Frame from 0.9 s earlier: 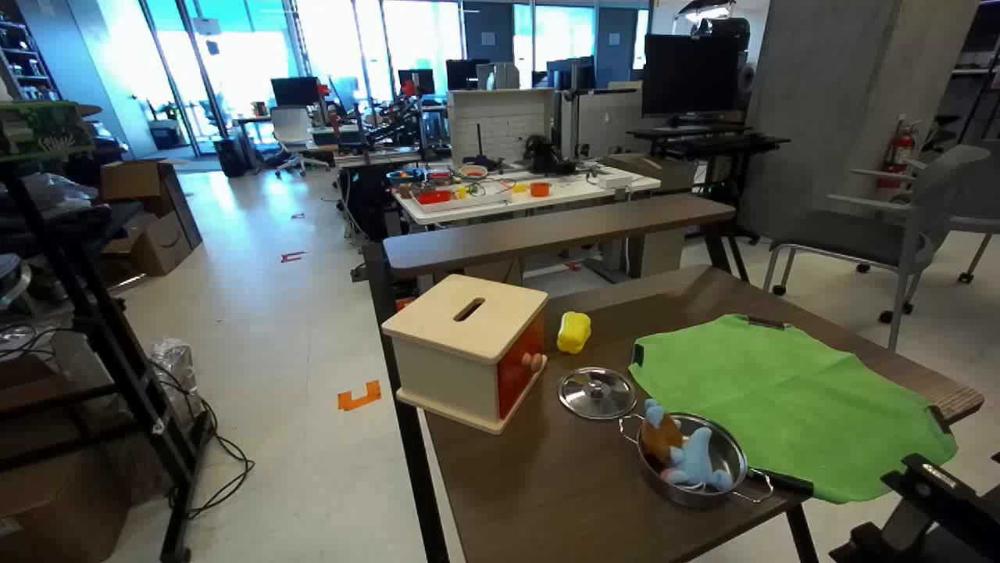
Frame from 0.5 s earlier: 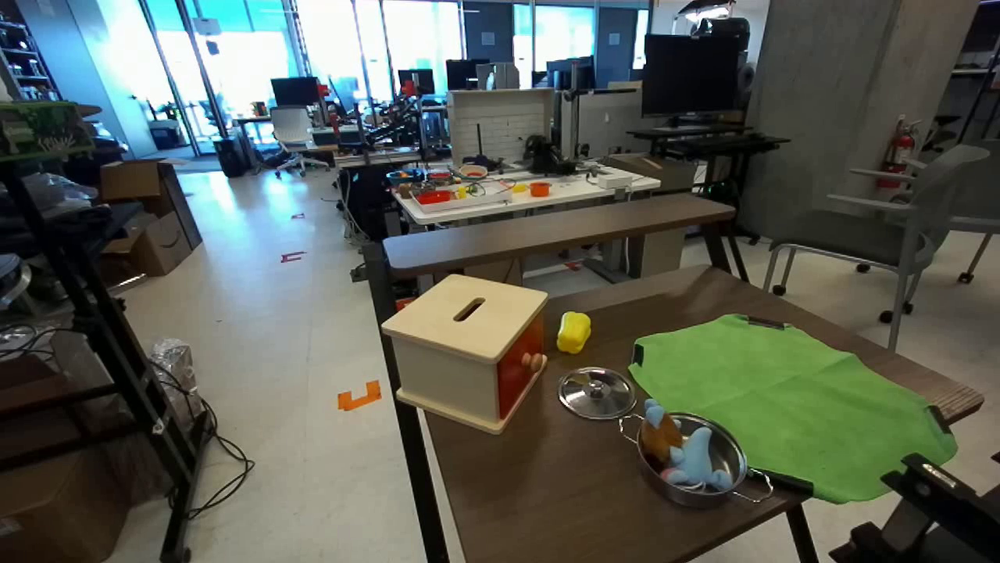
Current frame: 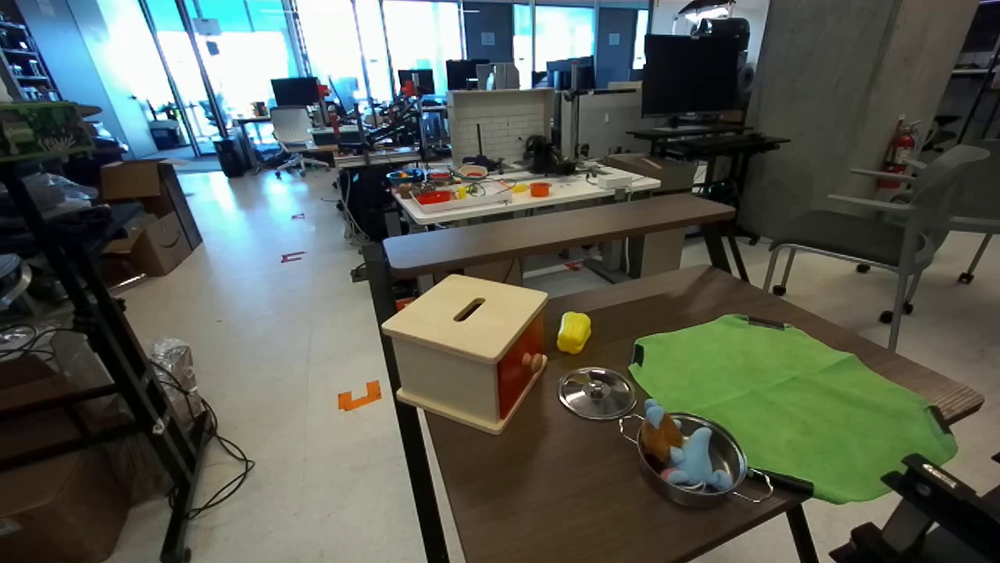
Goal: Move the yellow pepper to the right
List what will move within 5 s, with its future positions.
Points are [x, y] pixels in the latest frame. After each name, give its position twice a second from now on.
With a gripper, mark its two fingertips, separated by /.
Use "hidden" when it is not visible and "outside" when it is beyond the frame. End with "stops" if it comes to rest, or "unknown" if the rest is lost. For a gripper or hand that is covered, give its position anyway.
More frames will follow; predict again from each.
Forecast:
yellow pepper: [573, 332] [573, 332] [573, 332] [573, 332] [573, 332] [573, 332] [573, 332] [581, 332] [588, 330] [630, 282] [702, 253]
gripper: outside [838, 66]/[746, 70] [713, 222]/[639, 226] [674, 260]/[607, 254] [651, 288]/[588, 277] [631, 311]/[572, 301] [611, 324]/[554, 316] [602, 340]/[564, 337] [601, 343]/[573, 342] [625, 301]/[595, 304] [740, 236]/[709, 240]

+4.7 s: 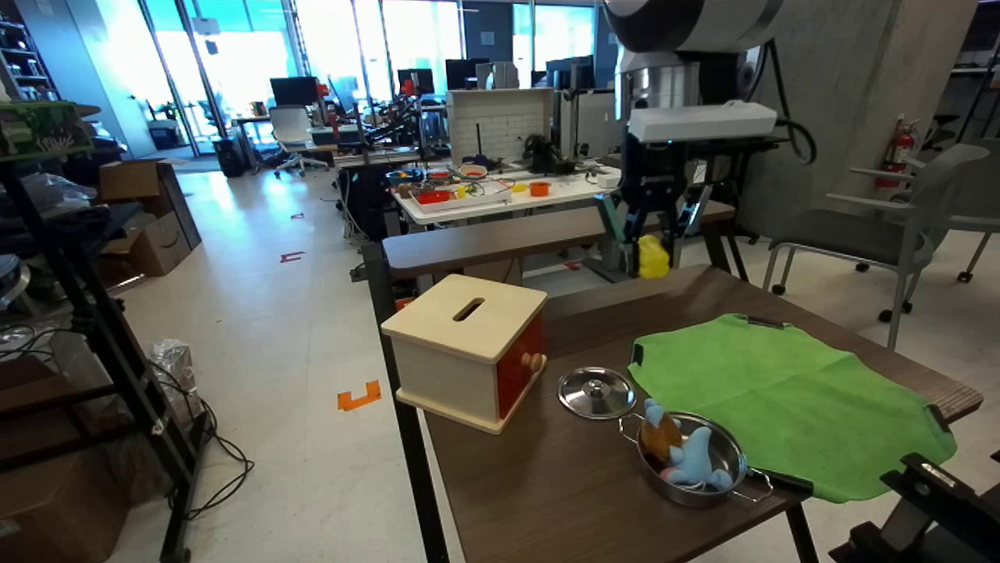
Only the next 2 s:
yellow pepper: [652, 257] [745, 250] [812, 256] [801, 288] [786, 299]
gripper: [668, 266]/[638, 269] [795, 235]/[763, 238] [832, 271]/[800, 270] [814, 299]/[783, 298] [797, 313]/[768, 312]

